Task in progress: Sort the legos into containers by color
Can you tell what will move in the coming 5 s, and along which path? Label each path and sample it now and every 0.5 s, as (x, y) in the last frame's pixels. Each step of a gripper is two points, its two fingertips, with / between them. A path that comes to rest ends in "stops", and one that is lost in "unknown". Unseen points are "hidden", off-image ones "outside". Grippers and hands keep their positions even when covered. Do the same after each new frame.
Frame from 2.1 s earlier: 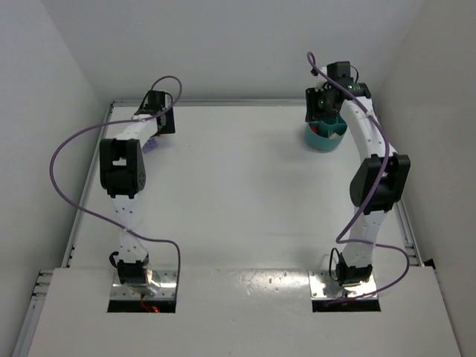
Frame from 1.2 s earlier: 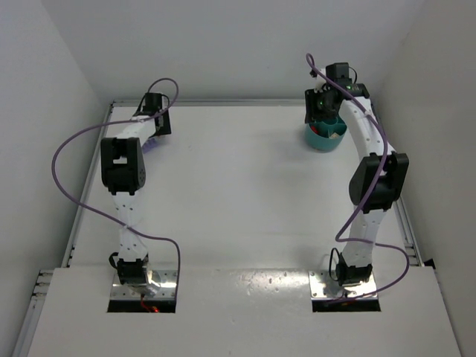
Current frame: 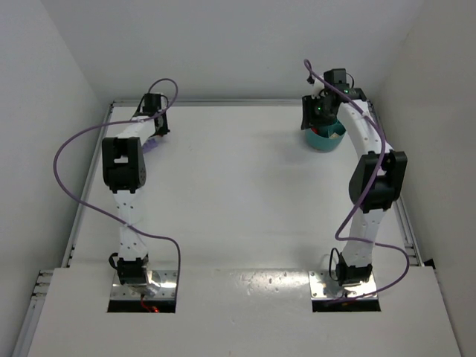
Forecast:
small red lego: (161, 135) (188, 143) (204, 162) hidden hidden hidden hidden hidden hidden hidden hidden
robot's left gripper: (161, 133)/(163, 132) (188, 142)/(189, 142) (205, 162)/(205, 163) (205, 159)/(206, 159) (205, 160)/(206, 159) (206, 162)/(207, 161) (206, 165)/(207, 164) (207, 168)/(208, 168) stops
robot's right gripper: (303, 128)/(312, 127) (273, 154)/(279, 157) (249, 154)/(253, 153) (237, 166)/(242, 157) (219, 171)/(221, 160) (208, 182)/(208, 169) (212, 179)/(213, 165) (209, 172)/(211, 157) (208, 172)/(209, 157) (206, 175)/(207, 160) (205, 175)/(207, 161)

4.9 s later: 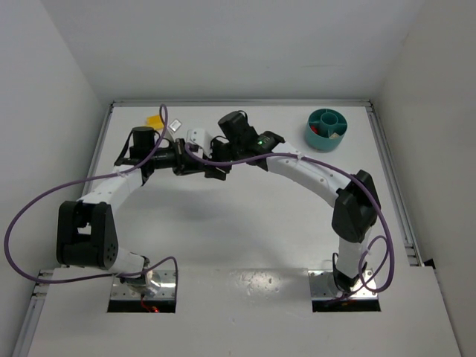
robot's left gripper: (208, 168)/(209, 167) (210, 170)/(211, 170) (208, 168)/(209, 167) (207, 166)/(208, 166) (190, 168)/(199, 160) (159, 139)/(180, 135) (148, 137)/(173, 135) stops
robot's right gripper: (205, 175)/(207, 161) (204, 174)/(206, 163) (203, 173)/(207, 158) (204, 170)/(205, 163) (217, 163)/(219, 156) (287, 133)/(292, 129) (311, 124)/(317, 122) (320, 124)/(326, 122) (318, 124)/(330, 121) (320, 132)/(344, 128) (323, 127)/(347, 125)

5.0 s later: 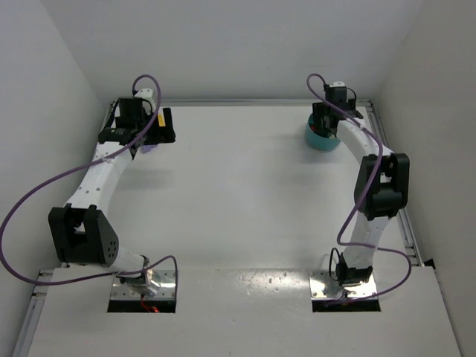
small red lego: (313, 128) (313, 128) (313, 128) (316, 132) (321, 136) (326, 138) stops
robot's right gripper: (323, 127)/(347, 125) (327, 130)/(351, 128) (329, 133)/(352, 131) (333, 137)/(357, 135) (341, 137)/(365, 136) (344, 120)/(368, 121) (318, 113)/(338, 114) (297, 122)/(316, 121) (298, 127)/(318, 124) (299, 131)/(319, 128) (301, 138)/(321, 133)

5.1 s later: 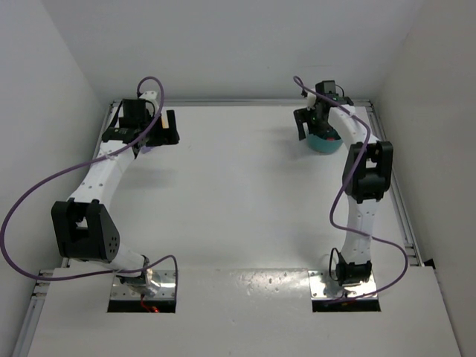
small red lego: (330, 139) (333, 139) (335, 138) (335, 138) (336, 138) (338, 137) (339, 136) hidden hidden (342, 132) hidden
robot's left gripper: (154, 138)/(179, 137) (154, 138)/(179, 137) (154, 138)/(179, 137) (154, 138)/(179, 137) (154, 138)/(179, 137) (155, 138)/(179, 137) (155, 138)/(179, 137) (155, 138)/(179, 137) (155, 138)/(179, 137) (129, 139)/(155, 141) (133, 149)/(146, 153)
robot's right gripper: (301, 139)/(321, 134) (308, 139)/(329, 133) (307, 142)/(326, 135) (306, 138)/(326, 131) (305, 142)/(324, 135) (308, 146)/(328, 139) (313, 147)/(333, 139) (319, 145)/(340, 137) (322, 138)/(345, 131) (309, 118)/(331, 113) (288, 130)/(308, 126)

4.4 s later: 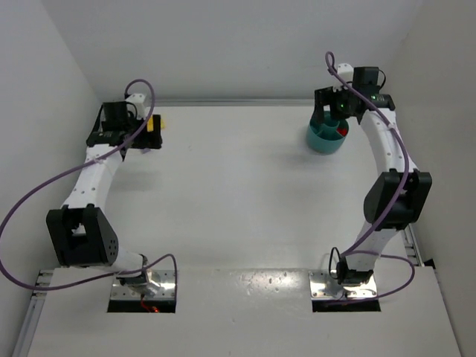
light purple lego: (147, 148) (147, 148) (147, 148) hidden hidden hidden (191, 149) (209, 149) (214, 151) (216, 153) (236, 146)
robot's left gripper: (136, 138)/(162, 140) (131, 151)/(146, 154) (132, 140)/(146, 146) (140, 148)/(151, 153) (143, 148)/(151, 152) (152, 156)/(158, 159) (191, 144)/(197, 151) (213, 151)/(218, 157) (213, 151)/(218, 157) (214, 153)/(219, 159) (209, 148)/(220, 159)
robot's right gripper: (313, 118)/(336, 112) (289, 129)/(309, 125) (285, 134)/(304, 129) (283, 137)/(302, 132) (283, 137)/(302, 132) (275, 145)/(293, 141) (246, 136)/(258, 139) (222, 139)/(234, 139) (214, 149)/(225, 148) (213, 152)/(218, 151) (218, 151)/(221, 150)

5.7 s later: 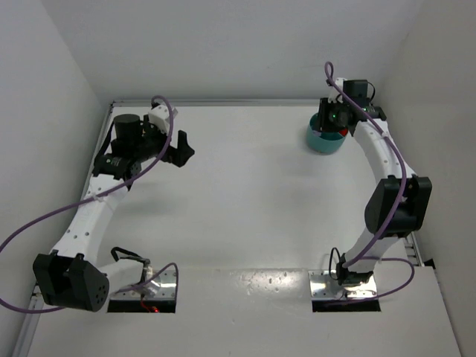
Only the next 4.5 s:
light purple lego: (317, 132) (327, 129) (331, 127) (331, 130) (332, 132) (332, 139) stops
robot's left gripper: (172, 139)/(194, 151) (169, 144)/(187, 155) (165, 148)/(181, 157) (162, 146)/(176, 153) (163, 146)/(177, 154) (163, 145)/(177, 153) (137, 134)/(158, 138) (140, 134)/(153, 137) (149, 138)/(162, 141) (149, 136)/(163, 140)
robot's right gripper: (314, 128)/(319, 127) (327, 123)/(332, 122) (328, 125)/(332, 123) (327, 128)/(331, 126) (328, 130)/(332, 128) (327, 128)/(336, 124) (326, 118)/(336, 113) (320, 121)/(329, 117) stops

